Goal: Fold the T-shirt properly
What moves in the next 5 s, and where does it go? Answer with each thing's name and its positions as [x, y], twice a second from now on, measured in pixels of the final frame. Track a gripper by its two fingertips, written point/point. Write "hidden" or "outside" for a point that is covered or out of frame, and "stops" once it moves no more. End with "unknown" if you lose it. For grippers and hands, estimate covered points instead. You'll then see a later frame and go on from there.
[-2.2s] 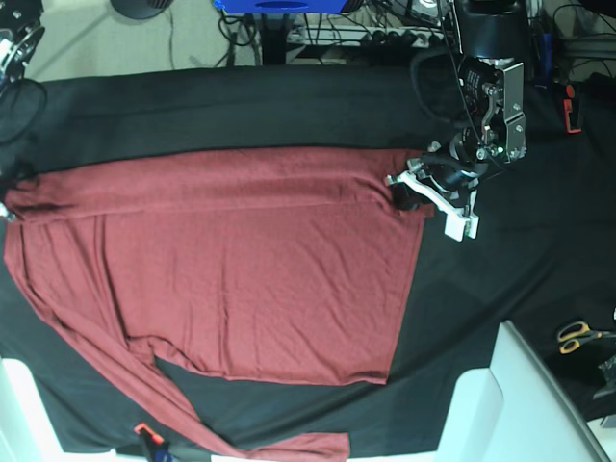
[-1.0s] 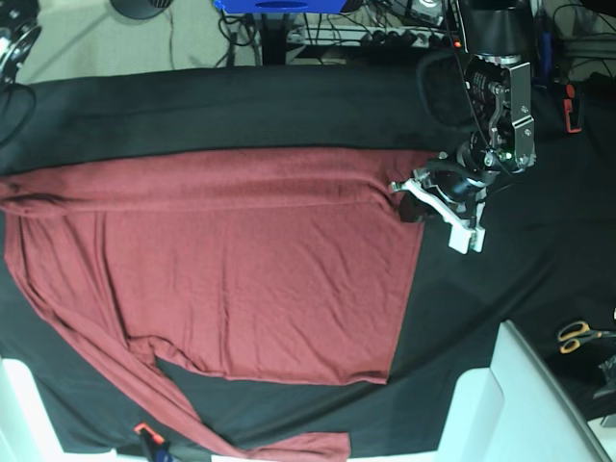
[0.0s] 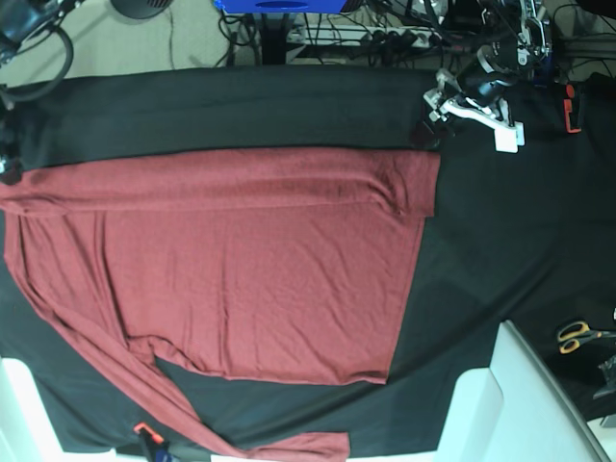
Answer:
red long-sleeved T-shirt: [227, 269] [227, 269] [227, 269] [227, 269] [227, 269] [227, 269] [227, 269] [227, 269] [228, 269] [228, 250] [227, 232]
robot's left gripper: [441, 136]/[422, 148] [434, 141]/[415, 150] [420, 158]/[399, 167] [408, 166]/[388, 176] [427, 141]/[408, 153] [441, 165]/[427, 181] [418, 176]/[404, 190] [410, 179]/[409, 180] [420, 170]/[419, 171] [428, 151]/[427, 151] [446, 144]/[444, 144]
robot's right gripper: [7, 182]/[2, 152] [3, 188]/outside [14, 213]/[11, 186] [21, 216]/[18, 195] [23, 216]/[21, 194] [22, 216]/[20, 194] [17, 214]/[14, 192] [12, 207]/[12, 197] [15, 198]/[15, 197] [7, 183]/[6, 181] [4, 147]/[4, 146]

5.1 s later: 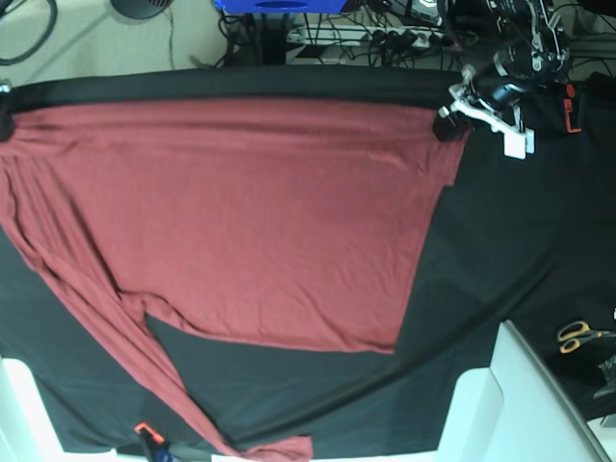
red long-sleeved T-shirt: [227, 228] [229, 220] [232, 213] [232, 207] stops
robot's left gripper: [446, 137]/[445, 138] [445, 111]/[444, 112] [458, 103]/[457, 103] [458, 107]/[457, 108] [480, 104]/[445, 116] [529, 108]/[496, 123] [510, 115]/[510, 115] [510, 115]/[509, 115] [510, 114]/[509, 114] [512, 128]/[512, 128] [491, 134]/[491, 134]
robot's right gripper: outside [4, 140]/[3, 139] [13, 125]/[13, 124] [15, 125]/[13, 116] [11, 137]/[7, 112] outside [11, 134]/[11, 133] [43, 123]/[43, 123] [49, 141]/[49, 140] [6, 211]/[5, 211] [47, 268]/[17, 256]

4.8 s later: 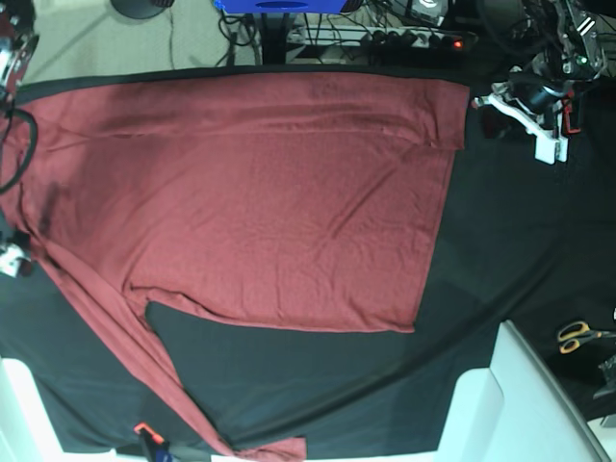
robot's left gripper: [490, 135]/[489, 135] [490, 138]/[490, 138] [490, 137]/[490, 137] [489, 137]/[489, 137] [488, 137]/[488, 137] [488, 138]/[488, 138] [482, 135]/[481, 135] [484, 138]/[484, 138] [485, 151]/[484, 151] [465, 220]/[442, 229] [428, 239]/[410, 246]
robot's right gripper: [27, 275]/[3, 264] [52, 258]/[23, 247] [38, 253]/[37, 253] [14, 243]/[14, 242] [10, 223]/[9, 222] [15, 232]/outside [44, 255]/[25, 251] [59, 250]/[28, 243] [44, 248]/[43, 247] stops

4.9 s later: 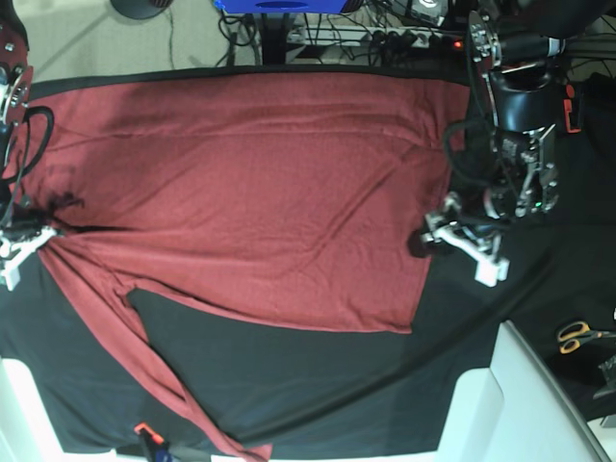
robot's left gripper: [435, 239]/[413, 247] [440, 230]/[439, 230] [450, 196]/[449, 196] [481, 202]/[468, 207] [475, 252]/[453, 267] [448, 276]/[426, 290] [430, 280]/[420, 287] [428, 285]/[427, 286] [432, 320]/[431, 320] stops
robot's right gripper: [44, 247]/[43, 247] [43, 247]/[42, 247] [44, 247]/[43, 247] [45, 247]/[43, 247] [45, 248]/[44, 247] [43, 247]/[42, 247] [43, 248]/[42, 247] [40, 258]/[39, 258] [37, 266]/[36, 266] [56, 260]/[38, 257] [56, 270]/[38, 267]

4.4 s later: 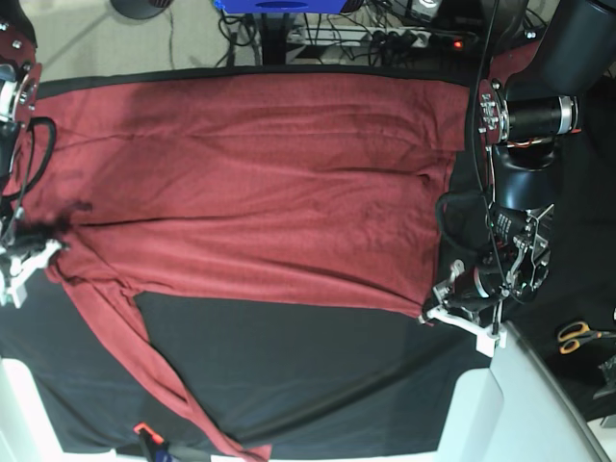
red long-sleeved T-shirt: [228, 197] [228, 197] [228, 197] [228, 197] [228, 200] [227, 201] [224, 191] [220, 176] [219, 171] [218, 166] [218, 162]
robot's left gripper: [432, 318]/[431, 319] [432, 318]/[431, 319] [437, 312]/[436, 313] [436, 312]/[435, 313] [437, 335]/[436, 336] [436, 326]/[435, 326] [447, 271]/[445, 271] [431, 217]/[430, 217] [433, 195]/[431, 195] [439, 178]/[438, 178] [440, 165]/[439, 165]
robot's right gripper: [54, 264]/[40, 262] [54, 270]/[36, 267] [56, 265]/[39, 263] [44, 278]/[43, 278] [40, 302]/[39, 302] [40, 304]/[39, 304] [33, 276]/[32, 276] [28, 244]/[27, 244] [13, 213]/[12, 213] [7, 200]/[7, 200] [8, 195]/[8, 195]

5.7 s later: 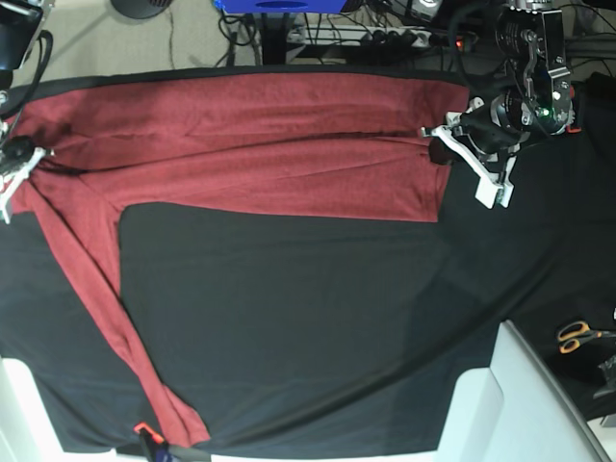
robot's left gripper: [438, 159]/[437, 159] [437, 154]/[436, 154] [433, 156]/[432, 156] [433, 153]/[431, 153] [432, 155]/[430, 155] [432, 155]/[431, 155] [432, 159]/[431, 159] [433, 161]/[431, 161] [434, 168]/[433, 168] [470, 175]/[425, 178] [528, 189]/[485, 196]
robot's right gripper: [26, 175]/[17, 176] [25, 228]/[7, 230] [70, 274]/[51, 274] [82, 259]/[62, 257] [55, 261]/[54, 261] [73, 219]/[71, 219] [98, 164]/[97, 165] [115, 147]/[114, 147] [114, 167]/[90, 174] [110, 268]/[90, 272] [134, 288]/[116, 285]

